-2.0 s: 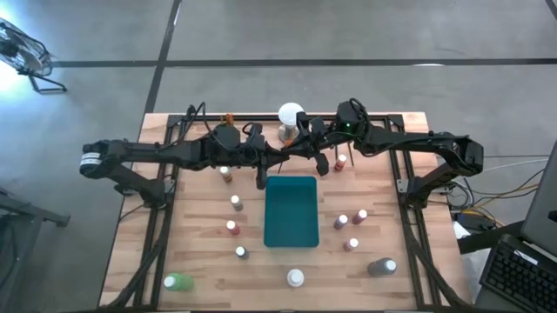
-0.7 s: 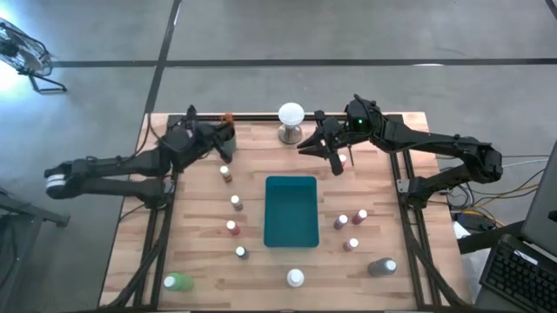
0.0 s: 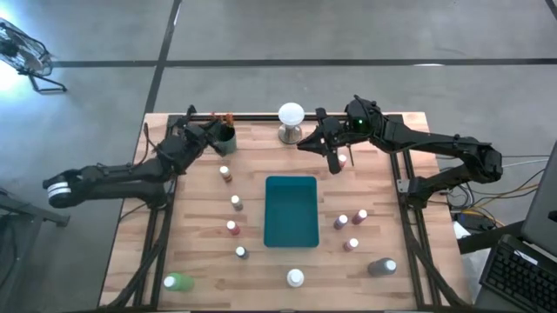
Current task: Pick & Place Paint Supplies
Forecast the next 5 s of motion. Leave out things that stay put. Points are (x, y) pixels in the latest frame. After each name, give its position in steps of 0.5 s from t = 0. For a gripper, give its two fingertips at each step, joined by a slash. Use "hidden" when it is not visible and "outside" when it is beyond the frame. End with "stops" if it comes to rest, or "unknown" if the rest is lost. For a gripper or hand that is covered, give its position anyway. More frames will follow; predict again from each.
robot's left gripper: (220, 118)/(221, 118) (227, 120)/(227, 120) (227, 127)/(227, 127) (226, 130)/(227, 130) (225, 129)/(229, 132) (227, 125)/(232, 128) (227, 120)/(232, 124) (231, 106)/(234, 111) stops
robot's right gripper: (297, 147)/(297, 145) (297, 148)/(297, 144) (298, 148)/(297, 143) (297, 147)/(297, 145) (297, 147)/(297, 145) (297, 148)/(297, 144) (297, 146)/(297, 145) (317, 118)/(319, 116) (342, 108)/(349, 107) (343, 119)/(351, 118) (345, 124)/(351, 124)

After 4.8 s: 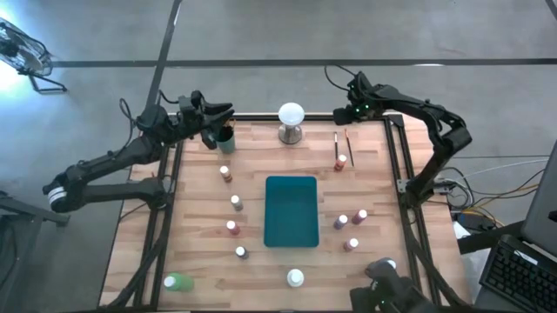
thin orange-tipped paintbrush: (350, 148) (350, 148) (350, 148) (350, 148) (350, 148) (350, 148) (353, 148) (357, 143) (354, 123) (336, 120) (328, 122)
robot's left gripper: (232, 104)/(234, 109) (232, 104)/(234, 109) (232, 104)/(234, 109) (232, 104)/(234, 109) (232, 104)/(234, 109) (232, 104)/(234, 109) (233, 105)/(234, 110) (235, 109)/(236, 114) (246, 118)/(247, 122) (267, 124)/(268, 130) (294, 127)/(294, 134)
robot's right gripper: (344, 122)/(351, 121) (345, 128)/(351, 127) (346, 134)/(352, 133) (343, 131)/(349, 130) (341, 131)/(346, 130) (341, 132)/(345, 131) (345, 131)/(345, 131) (347, 126)/(347, 126) (347, 96)/(347, 96) (335, 94)/(335, 94) (320, 109)/(320, 109)

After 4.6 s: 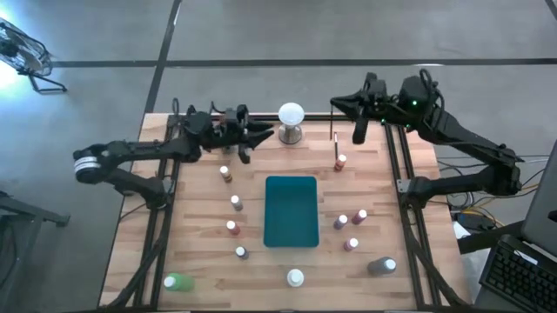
thin orange-tipped paintbrush: (332, 120) (327, 123) (323, 126) (319, 128) (318, 130) (317, 131) (311, 131) (298, 125) (285, 119) (267, 115) (248, 112)
robot's left gripper: (273, 125)/(274, 131) (298, 127)/(298, 135) (309, 123)/(309, 133) (318, 125)/(318, 136) (321, 123)/(321, 133) (322, 132)/(322, 136) (322, 136)/(322, 137) (304, 129)/(304, 130) (287, 121)/(288, 122) (247, 111)/(248, 112) (232, 109)/(233, 110)
robot's right gripper: (330, 100)/(330, 100) (320, 109)/(320, 109) (319, 110)/(319, 110) (318, 111)/(318, 111) (316, 112)/(316, 112) (316, 112)/(316, 112) (316, 113)/(316, 113) (319, 108)/(319, 108) (321, 114)/(322, 110) (322, 116)/(323, 110) (339, 129)/(342, 121)

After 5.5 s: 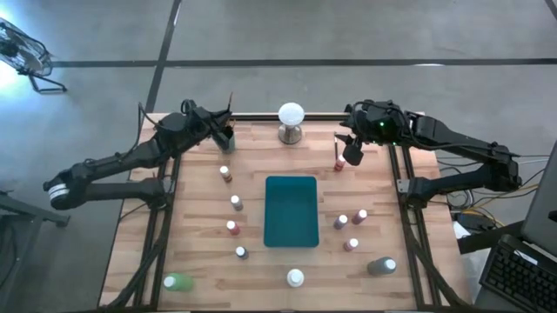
thin orange-tipped paintbrush: (229, 110) (227, 112) (225, 114) (221, 115) (217, 117) (219, 114) (225, 113) (223, 121) (224, 124) stops
robot's left gripper: (230, 110)/(231, 111) (230, 111)/(231, 112) (226, 113)/(227, 114) (218, 113)/(219, 113) (215, 120)/(216, 121) (218, 109)/(219, 110) (228, 113)/(228, 114) (225, 121)/(226, 122) (225, 127)/(226, 127) (225, 126)/(226, 127) (228, 118)/(231, 122)

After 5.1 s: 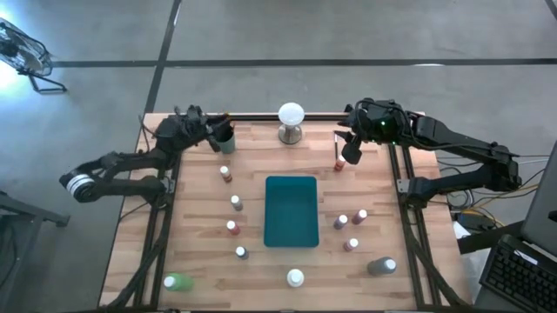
dark-handled paintbrush: (336, 149) (336, 149) (336, 149) (336, 149) (336, 149) (336, 149) (337, 148) (338, 144) (340, 133) (337, 126) (316, 133)
robot's left gripper: (229, 115)/(232, 119) (234, 113)/(234, 118) (239, 118)/(238, 123) (240, 119)/(240, 125) (241, 121)/(241, 126) (242, 121)/(241, 127) (242, 122)/(242, 128) (242, 123)/(242, 128) (243, 124)/(243, 129) (246, 127)/(245, 132) (263, 127)/(263, 137)
robot's right gripper: (334, 132)/(337, 125) (340, 113)/(346, 109) (333, 122)/(340, 120) (333, 124)/(342, 122) (331, 130)/(340, 128) (333, 135)/(339, 133) (334, 132)/(336, 131) (334, 132)/(334, 132) (335, 119)/(335, 119) (331, 104)/(331, 104) (311, 115)/(311, 115)

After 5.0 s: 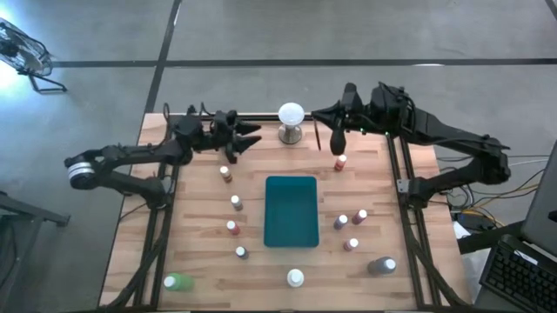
dark-handled paintbrush: (317, 132) (310, 138) (310, 139) (310, 138) (311, 138) (310, 138) (292, 123) (259, 120) (223, 124) stops
robot's left gripper: (261, 127)/(261, 136) (290, 126)/(290, 138) (309, 125)/(307, 137) (311, 124)/(309, 136) (310, 129)/(310, 130) (310, 130)/(310, 131) (299, 124)/(299, 125) (247, 114)/(248, 115) (222, 116)/(223, 117) (220, 117)/(221, 118) (223, 123)/(224, 123)
robot's right gripper: (312, 114)/(312, 114) (304, 121)/(304, 121) (304, 123)/(304, 123) (304, 124)/(304, 124) (304, 125)/(304, 125) (304, 123)/(304, 123) (321, 119)/(324, 111) (338, 121)/(344, 113) stops

